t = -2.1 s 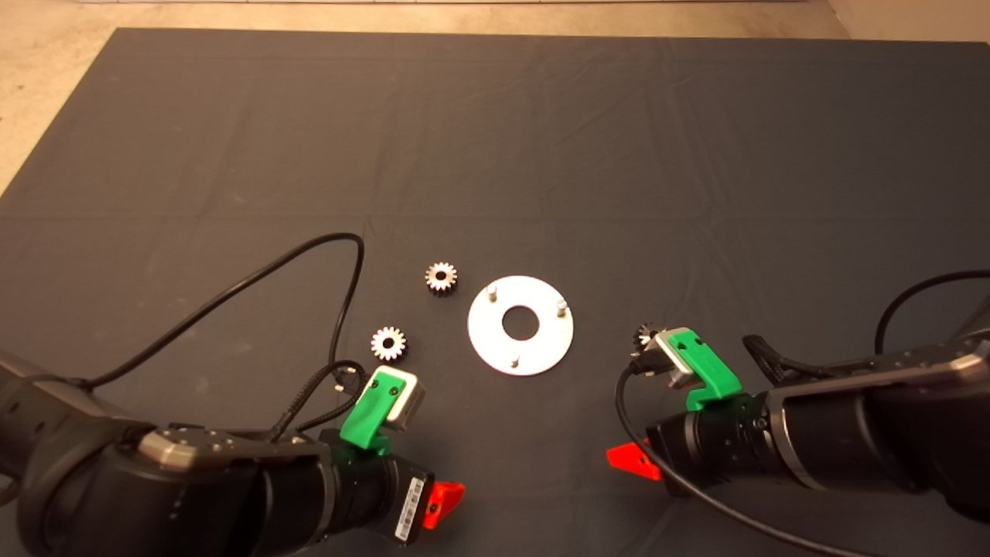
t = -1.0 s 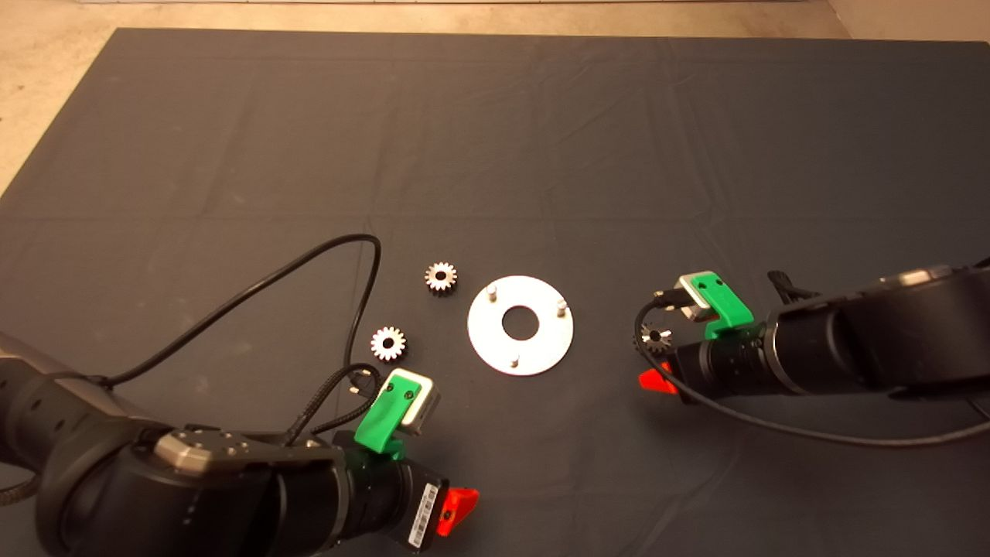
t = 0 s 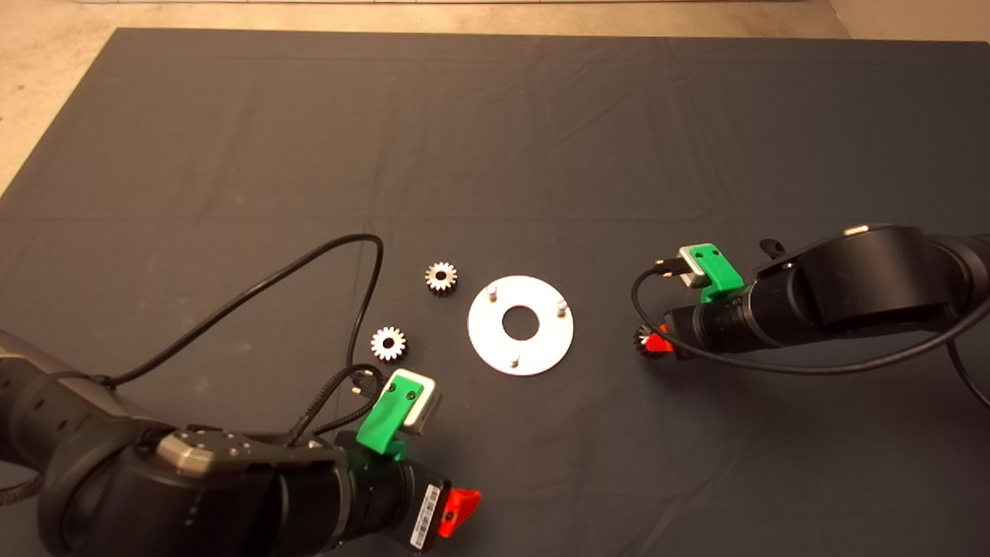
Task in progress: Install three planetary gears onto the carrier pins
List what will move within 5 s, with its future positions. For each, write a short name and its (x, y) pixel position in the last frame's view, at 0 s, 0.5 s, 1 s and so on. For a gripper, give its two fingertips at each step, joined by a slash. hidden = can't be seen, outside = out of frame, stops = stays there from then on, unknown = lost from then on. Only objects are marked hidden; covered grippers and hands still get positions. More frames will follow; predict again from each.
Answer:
robot's right gripper: (653, 342)/(703, 335) (639, 344)/(688, 335) (635, 350)/(684, 342) (635, 349)/(684, 343) (639, 340)/(682, 335) (641, 339)/(675, 335) (645, 338)/(671, 335) (646, 339)/(670, 335) (642, 347)/(665, 343) (576, 324)/(599, 318) (577, 293)/(600, 289)

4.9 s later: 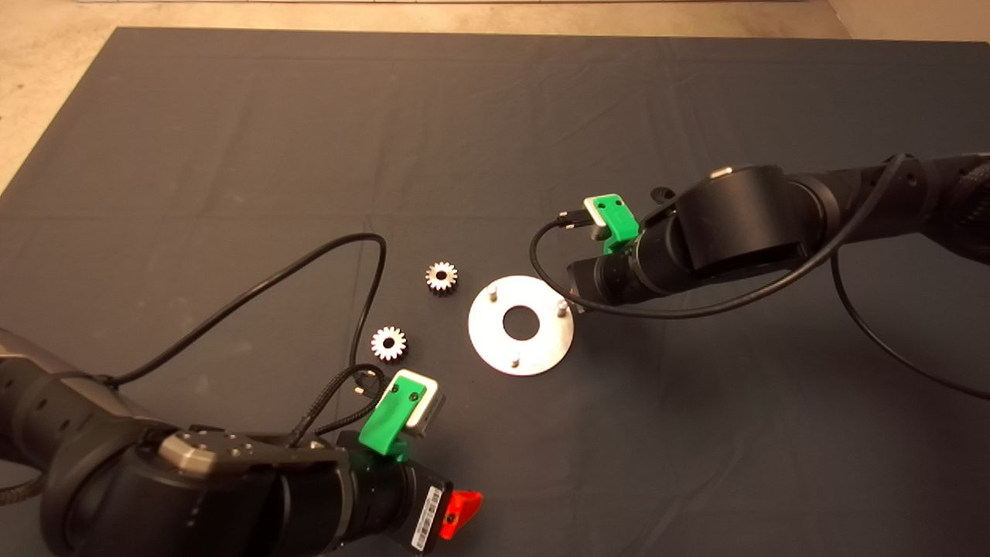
robot's right gripper: (577, 295)/(600, 291) (573, 295)/(596, 291) (567, 297)/(590, 292) (549, 305)/(572, 301) (551, 303)/(573, 300) (551, 312)/(573, 309) stops

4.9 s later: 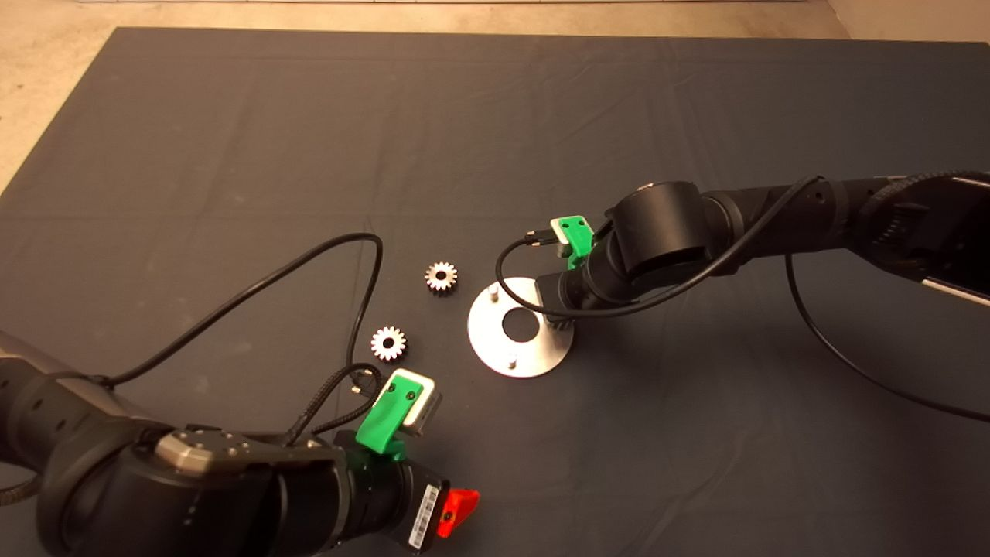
robot's left gripper: (399, 463)/(467, 495) (399, 463)/(467, 495) (399, 463)/(467, 495) (399, 463)/(467, 496) (397, 447)/(465, 481) (377, 410)/(435, 460) (361, 376)/(411, 425) (360, 323)/(404, 363) (363, 329)/(405, 366) (368, 339)/(408, 376) (371, 336)/(406, 369)
robot's right gripper: (548, 311)/(576, 306) (547, 311)/(577, 306) (538, 274)/(578, 266) (603, 309)/(647, 299) (705, 418)/(753, 413) (695, 429)/(750, 426) (695, 436)/(754, 432) (695, 437)/(754, 433) (695, 436)/(754, 432) (695, 428)/(755, 424) (696, 421)/(755, 417)

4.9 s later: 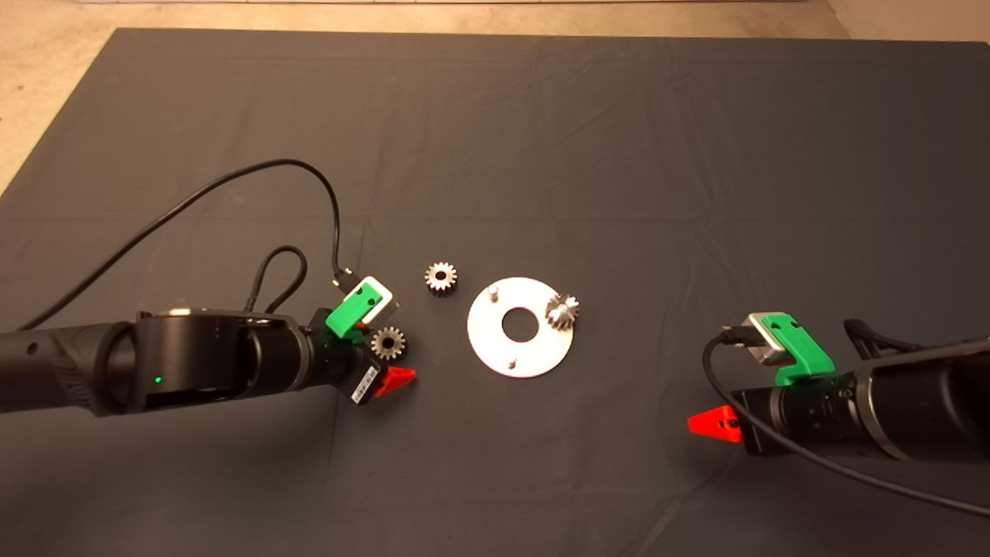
small metal gear: (388, 344) (388, 344) (388, 344) (387, 342) (385, 341) (384, 340) (376, 344) (392, 366) (440, 378) (478, 373) (500, 363)
robot's left gripper: (370, 336)/(406, 370) (373, 335)/(403, 363) (374, 334)/(400, 358) (373, 331)/(396, 353) (375, 336)/(393, 353) (374, 337)/(391, 352) (366, 339)/(380, 352) (381, 366)/(392, 379) (426, 369)/(436, 385) (462, 358)/(473, 373) (489, 356)/(500, 371)

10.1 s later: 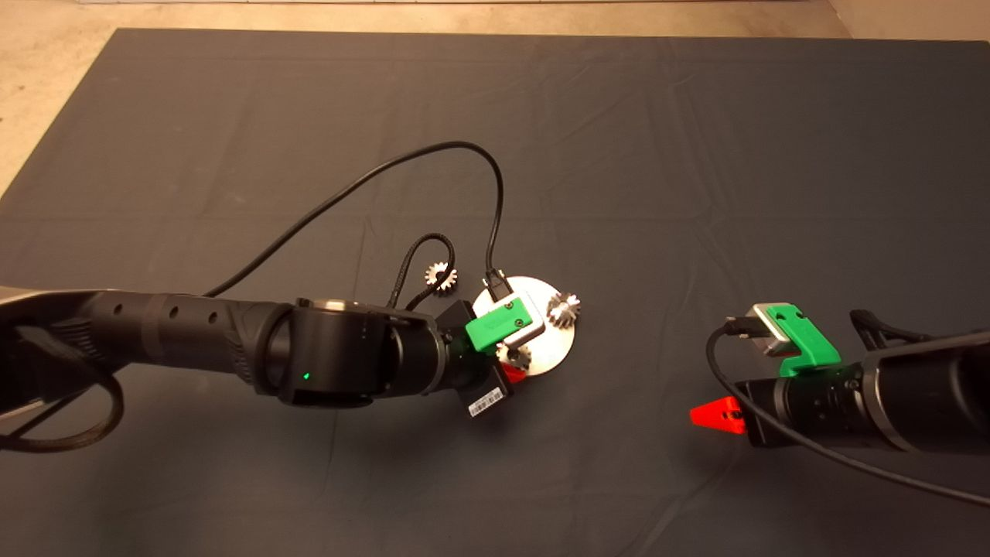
robot's left gripper: (509, 351)/(516, 366) (516, 353)/(523, 367) (517, 353)/(525, 367) (516, 353)/(523, 367) (516, 353)/(523, 367) (514, 350)/(524, 370) (510, 347)/(524, 374) (492, 344)/(510, 378) (422, 315)/(445, 355) (410, 295)/(434, 334) (411, 273)/(435, 313)

